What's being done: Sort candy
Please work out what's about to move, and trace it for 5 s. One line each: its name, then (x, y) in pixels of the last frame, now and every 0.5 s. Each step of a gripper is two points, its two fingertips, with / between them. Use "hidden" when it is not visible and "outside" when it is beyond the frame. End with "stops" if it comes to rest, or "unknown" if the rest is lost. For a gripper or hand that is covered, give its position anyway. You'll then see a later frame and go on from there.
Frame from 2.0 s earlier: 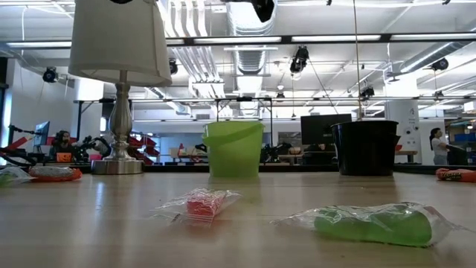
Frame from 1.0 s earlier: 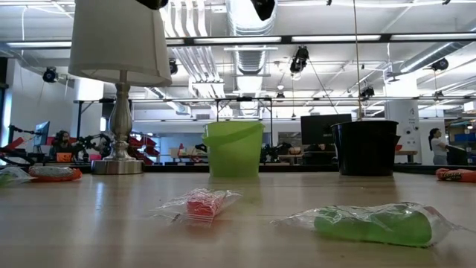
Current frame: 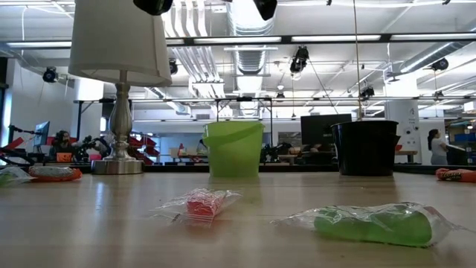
robot's left gripper: outside outside outside outside outside outside (32, 4)/outside (27, 3)/outside stops
robot's right gripper: outside outside outside/(254, 3) (255, 6)/(255, 16) (291, 32)/(290, 44) (382, 51)/(380, 61) (446, 24)/(442, 39) outside outside outside outside

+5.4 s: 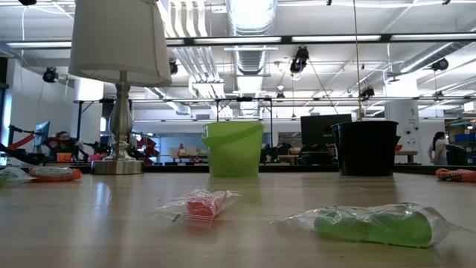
red candy packet: hidden hidden hidden (316, 93) (262, 93) (245, 109) hidden hidden hidden hidden hidden
robot's left gripper: outside outside outside (115, 11)/(115, 7) (128, 21)/(131, 18) (138, 27)/(142, 26) (133, 33)/(137, 33) (106, 62)/(108, 63) (71, 102)/(71, 100) (49, 141)/(49, 139) (52, 159)/(54, 160)
robot's right gripper: outside outside (429, 67)/(429, 67) (308, 83)/(308, 83) (269, 86)/(269, 86) (251, 106)/(251, 106) (233, 97)/(237, 102) (238, 96)/(244, 102) (245, 102)/(250, 107) (243, 88)/(249, 95) (245, 86)/(250, 94)

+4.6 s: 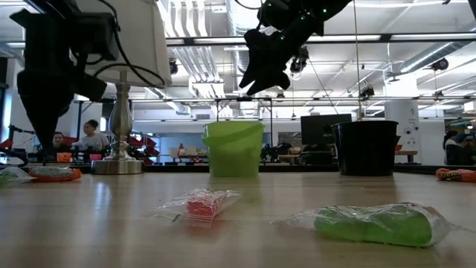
orange and silver wrapped candy bar: (55, 173) (55, 173) (55, 173) (58, 173) (88, 143) (136, 99) (185, 59) (219, 33) (221, 32) (224, 32) (241, 47)
robot's left gripper: (47, 147)/(47, 146) (50, 161)/(53, 163) (40, 174)/(42, 179) (48, 179)/(48, 181) (60, 164)/(60, 164) (135, 87)/(135, 86) (193, 36)/(193, 34) (214, 45)/(214, 44) (218, 38)/(218, 36) stops
robot's right gripper: (243, 87)/(249, 94) (245, 87)/(251, 94) (248, 89)/(254, 96) (252, 92)/(258, 99) (254, 76)/(257, 85) (259, 31)/(259, 45) (253, 23)/(255, 38) (234, 6)/(235, 24) (234, 3)/(235, 26) (228, 21)/(229, 35) (228, 28)/(228, 29)

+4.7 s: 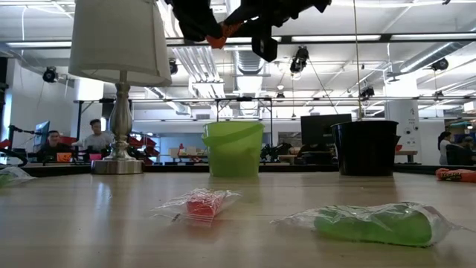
orange and silver wrapped candy bar: (225, 32) (252, 57) (279, 82) (306, 106) (343, 116) (352, 117) (347, 120) (349, 119) stops
robot's left gripper: (221, 39)/(221, 38) (222, 43)/(222, 41) (215, 52)/(214, 47) (185, 66)/(183, 61) (175, 69)/(173, 64) (170, 70)/(167, 65) (169, 70)/(168, 65) (169, 70)/(168, 65) (169, 70)/(168, 65) (165, 71)/(164, 66) (165, 71)/(164, 66)
robot's right gripper: (228, 25)/(229, 32) (229, 28)/(230, 28) (250, 47)/(250, 47) (307, 99)/(307, 99) (346, 110)/(346, 110) (355, 113)/(355, 113) (349, 114)/(349, 114) (353, 114)/(353, 113) (357, 113)/(357, 113) (356, 114)/(356, 114) (352, 111)/(353, 113)

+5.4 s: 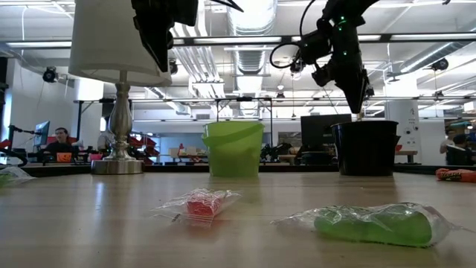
orange wrapped candy bar: (457, 175) (457, 175) (457, 175) (457, 175) (457, 175) (441, 162) (398, 128) (356, 95) (358, 93) hidden hidden
robot's left gripper: (165, 71)/(164, 66) (157, 72)/(156, 67) (143, 73)/(140, 68) (144, 73)/(140, 68) (143, 73)/(140, 68) (144, 73)/(140, 68) (145, 73)/(141, 68) (145, 73)/(141, 68) (145, 73)/(141, 68) (146, 73)/(142, 68) (167, 73)/(161, 64)
robot's right gripper: (357, 113)/(359, 114) (376, 103)/(379, 104) (384, 88)/(392, 91) (441, 119)/(452, 115) (456, 158)/(469, 154) (468, 181)/outside (459, 170)/(461, 170) (356, 101)/(358, 102) (357, 97)/(359, 97) (359, 102)/(367, 102) (329, 62)/(337, 67)

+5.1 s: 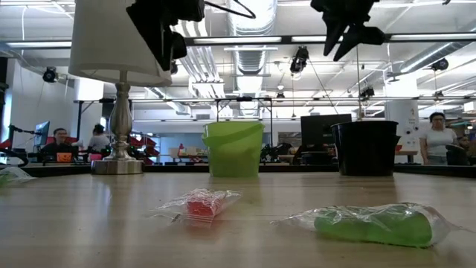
green candy in clear wrapper: (372, 225) (372, 225) (372, 225) (372, 225) (372, 225) (372, 225) (376, 224) (369, 220) (321, 187) (252, 137) (210, 106)
red candy in clear wrapper: (201, 205) (201, 205) (201, 205) (201, 205) (201, 205) (201, 205) (201, 205) (201, 205) (195, 205) (186, 204) (181, 204)
robot's left gripper: (166, 70)/(159, 59) (206, 49)/(197, 36) (189, 30)/outside (263, 61)/(242, 37) (299, 107)/(286, 77) (353, 148)/(355, 110) (361, 225)/(372, 224) (361, 235)/(378, 235) (342, 245)/(349, 246) (259, 152)/(259, 152) (146, 94)/(146, 94)
robot's right gripper: (327, 57)/(335, 62) (326, 55)/(334, 60) (323, 45)/(331, 51) (324, 41)/(332, 48) (357, 47)/(364, 52) (364, 35)/(370, 43) (365, 29)/(371, 37) (365, 29)/(370, 37) (368, 24)/(373, 33) (371, 22)/(376, 30) (372, 32)/(376, 39)

